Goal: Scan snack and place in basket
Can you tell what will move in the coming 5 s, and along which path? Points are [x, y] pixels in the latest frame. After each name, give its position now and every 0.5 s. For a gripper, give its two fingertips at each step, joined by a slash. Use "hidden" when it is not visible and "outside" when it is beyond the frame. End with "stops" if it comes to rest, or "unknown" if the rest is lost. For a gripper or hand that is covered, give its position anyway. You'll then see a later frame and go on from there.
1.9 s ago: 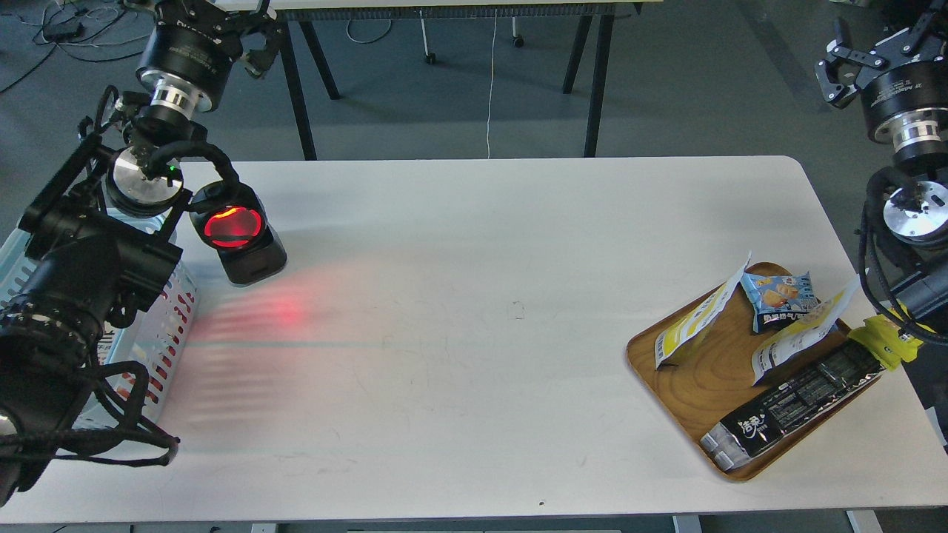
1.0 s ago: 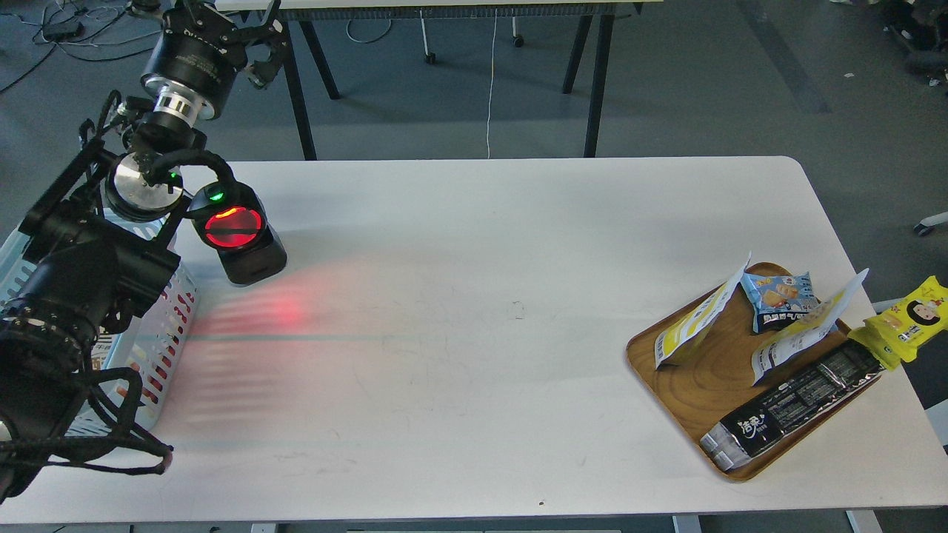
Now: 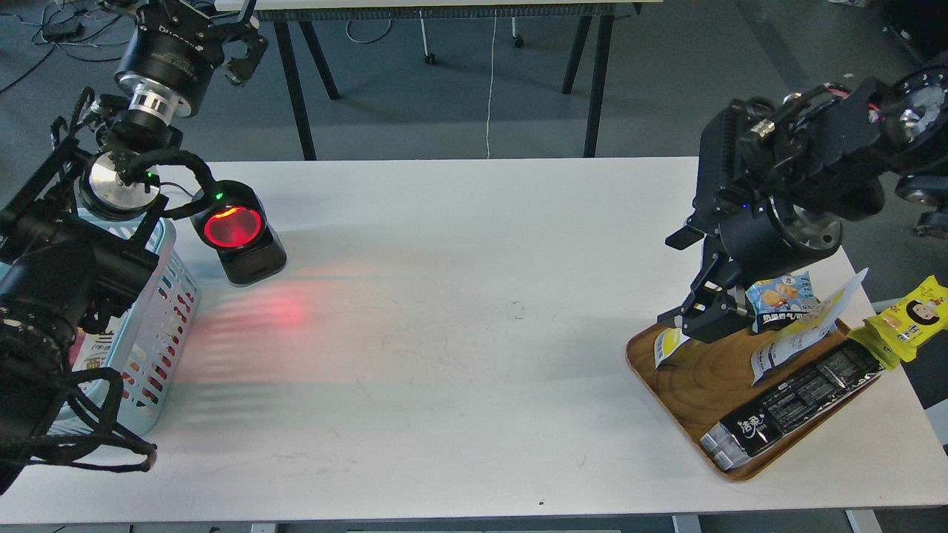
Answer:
yellow and white snack pouch: [699, 320] [704, 320] [688, 312] [652, 287] [617, 263] [523, 273] [467, 305] [449, 317] stops
robot's left gripper: outside/[263, 8] outside/[259, 18] outside/[259, 21] outside/[258, 23] outside/[259, 22] outside/[261, 25] outside/[259, 26] outside/[239, 27] outside/[232, 21] outside outside
robot's right gripper: [666, 320]/[676, 253] [739, 349]/[737, 285] [731, 328]/[733, 296] [711, 305]/[711, 305] [670, 269]/[670, 269] [540, 250]/[540, 250] [484, 289]/[484, 289] [469, 303]/[470, 292] [434, 231]/[452, 175] [512, 94]/[552, 78] outside/[701, 39]

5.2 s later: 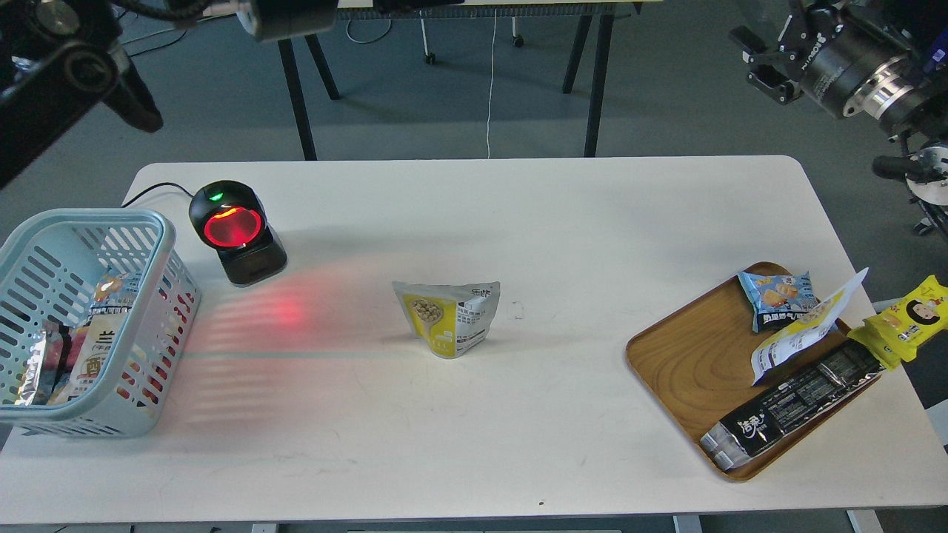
yellow and white snack pouch: [449, 317] [449, 317] [449, 317] [450, 317] [424, 303] [371, 276] [320, 256] [286, 241] [277, 242] [277, 252] [285, 233]
robot's left gripper: outside [540, 207]/[502, 147] [471, 310]/[453, 253] [444, 311]/[439, 293] [441, 303]/[441, 303] [418, 259]/[418, 259] [300, 247]/[300, 247] [268, 233]/[268, 233] [262, 234]/[262, 234] [261, 249]/[261, 249] [265, 239]/[265, 239]
robot's right gripper: outside/[733, 37] [884, 12]/[805, 65] [871, 4]/[791, 55] [875, 3]/[795, 55] [875, 5]/[795, 56] outside/[814, 50] outside/[814, 46] outside/[814, 48] outside/[811, 42] stops

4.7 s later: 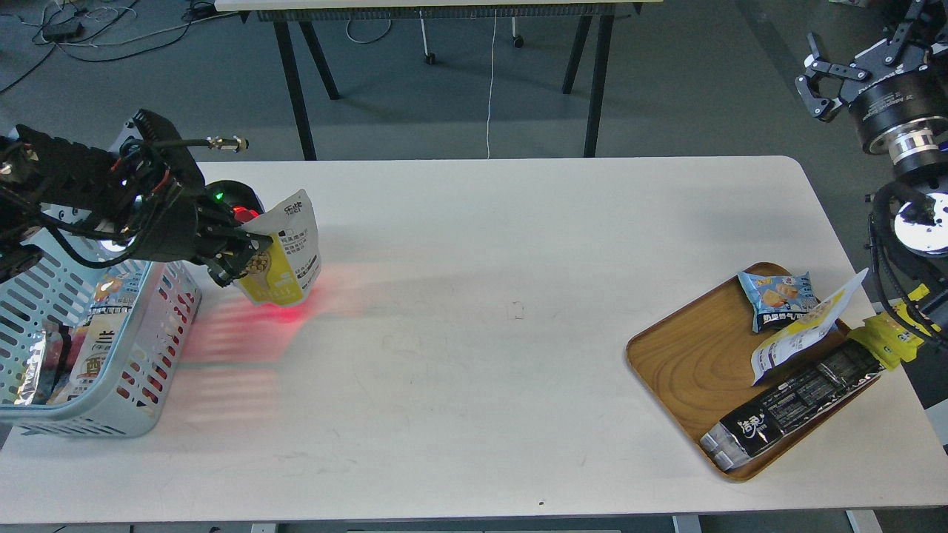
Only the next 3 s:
yellow and white snack pouch: [279, 252] [291, 216] [210, 224] [104, 243] [60, 263] stops
robot's left gripper: [263, 246]/[263, 246] [269, 232]/[269, 232] [168, 124]/[168, 124] [3, 196]/[3, 196] [60, 234]/[3, 199] outside/[115, 25] outside
robot's right gripper: outside/[810, 40] outside/[810, 40] outside/[813, 41] outside/[809, 42] outside/[813, 41] outside/[829, 3] outside

